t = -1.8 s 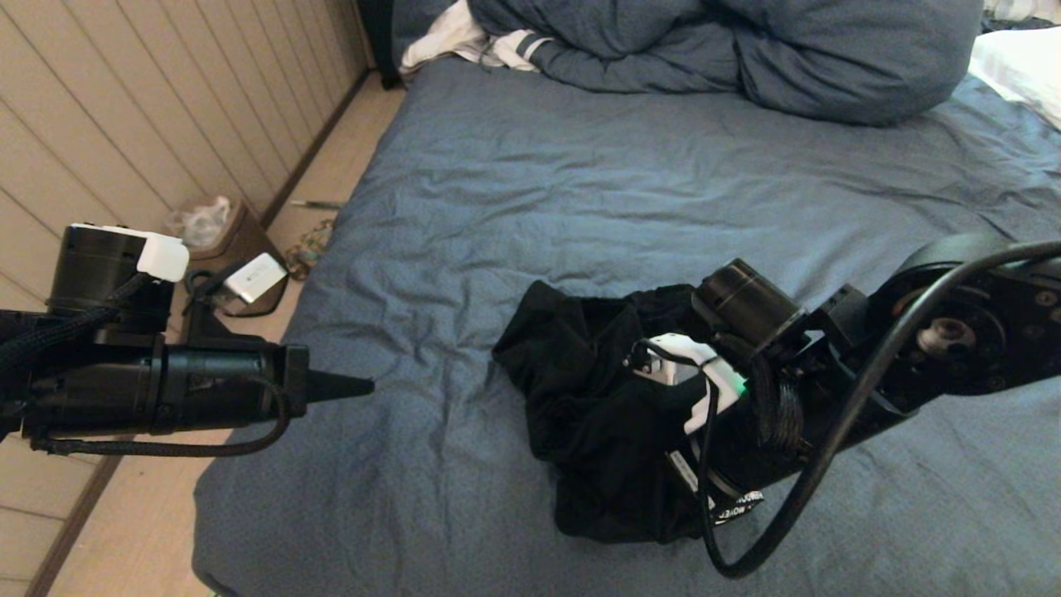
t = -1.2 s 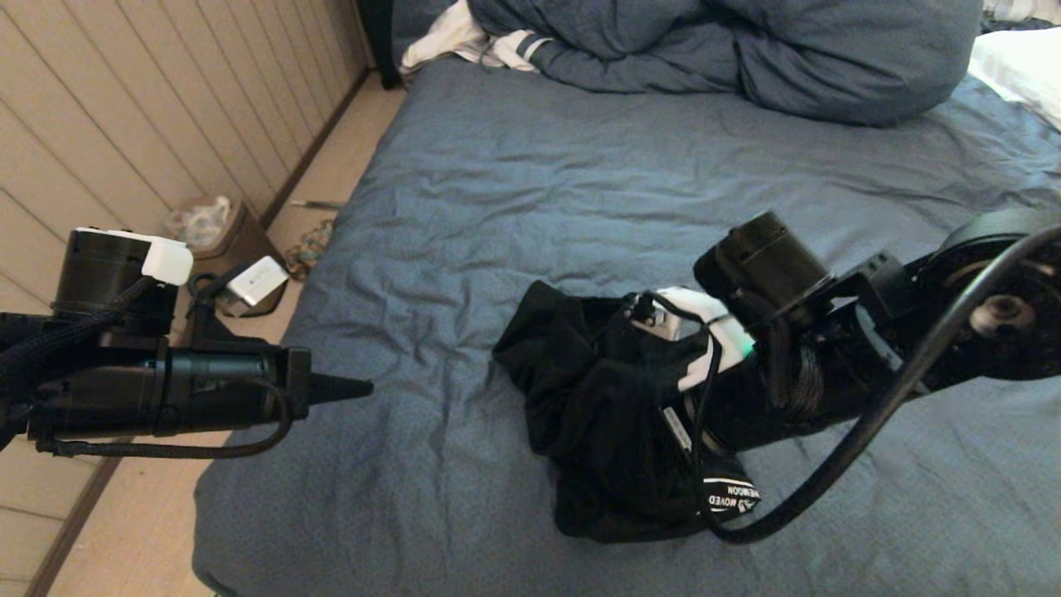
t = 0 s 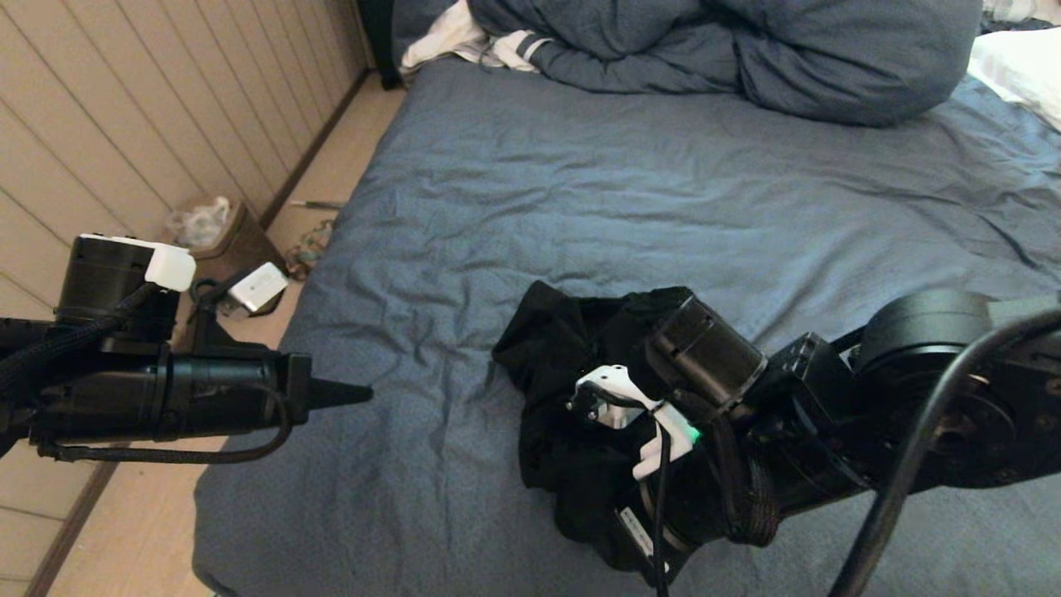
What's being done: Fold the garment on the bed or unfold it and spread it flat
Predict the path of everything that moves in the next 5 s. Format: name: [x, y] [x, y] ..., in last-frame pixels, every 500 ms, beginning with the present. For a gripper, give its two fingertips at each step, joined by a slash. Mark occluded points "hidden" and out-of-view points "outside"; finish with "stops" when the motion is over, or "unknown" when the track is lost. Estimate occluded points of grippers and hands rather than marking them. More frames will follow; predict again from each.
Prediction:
robot's left gripper: [367, 395]/[368, 395] [369, 398]/[370, 398] [386, 335]/[387, 334] [512, 277]/[513, 277] [539, 417]/[540, 418] [499, 480]/[500, 481] [502, 475]/[503, 475] [531, 441]/[532, 442] [587, 406]/[588, 406] [554, 379]/[555, 379] [540, 324]/[541, 324]
robot's right gripper: [603, 532]/[605, 530] [619, 420]/[622, 419] [667, 344]/[670, 343] [651, 362]/[653, 361] [602, 353]/[604, 353] [539, 322]/[541, 322] [541, 304]/[543, 304] [587, 300]/[589, 299] [640, 367]/[643, 366] [661, 443]/[663, 442] [701, 493]/[703, 492]

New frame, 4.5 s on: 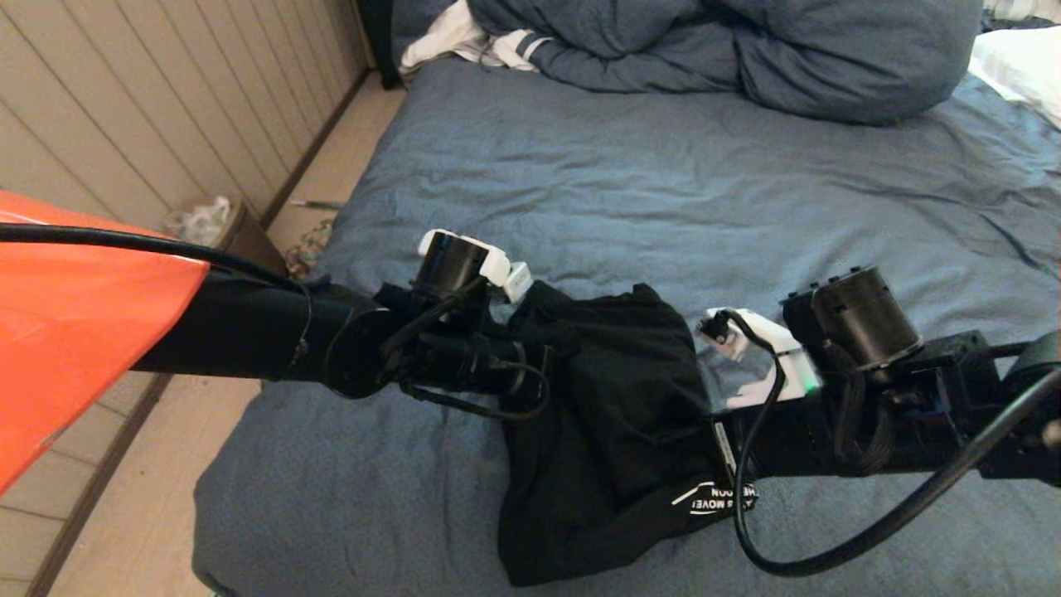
robot's left gripper: [552, 376]/[553, 376] [538, 321]/[540, 321] [520, 317]/[521, 317] [505, 279]/[506, 279] [576, 410]/[577, 410] [562, 439]/[563, 440] [512, 437]/[513, 438] [486, 394]/[487, 394] [510, 381]/[511, 381] [563, 420]/[564, 421] [533, 427]/[534, 427]
robot's right gripper: [663, 448]/[665, 448] [706, 496]/[708, 495] [765, 523]/[767, 522] [754, 402]/[756, 402] [628, 359]/[630, 359] [609, 375]/[611, 375] [654, 358]/[656, 358] [660, 330]/[661, 330] [664, 345]/[666, 345] [671, 433]/[673, 432] [689, 433]/[691, 432]

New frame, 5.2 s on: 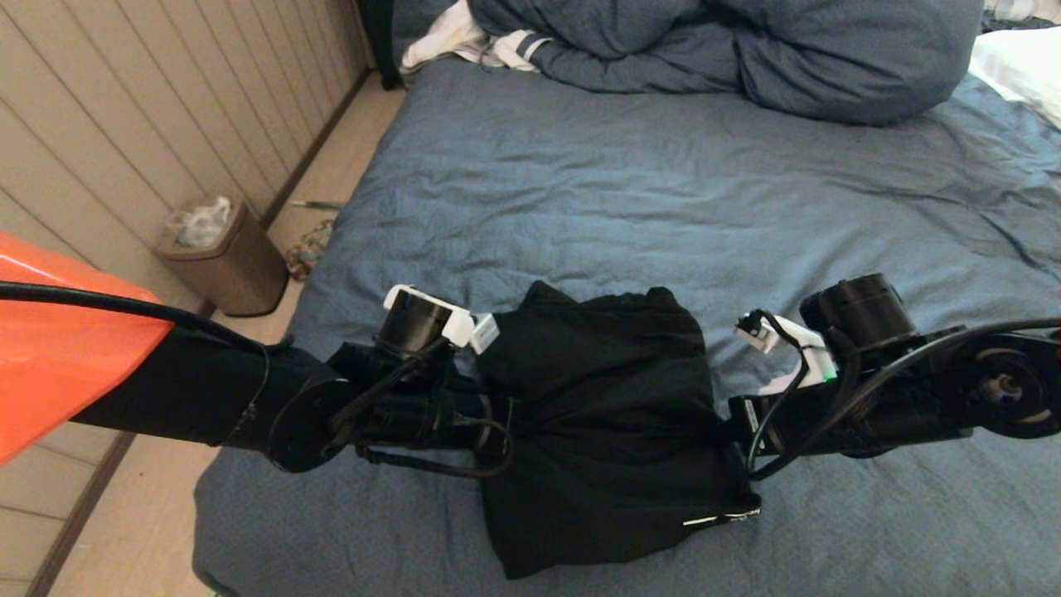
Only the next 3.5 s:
robot's left gripper: [520, 427]/[521, 427] [513, 397]/[514, 397] [373, 308]/[374, 308] [35, 473]/[37, 473] outside outside outside outside
robot's right gripper: [703, 438]/[705, 438] [723, 427]/[725, 427] [819, 371]/[821, 371] [1032, 521]/[1034, 520] outside outside outside outside

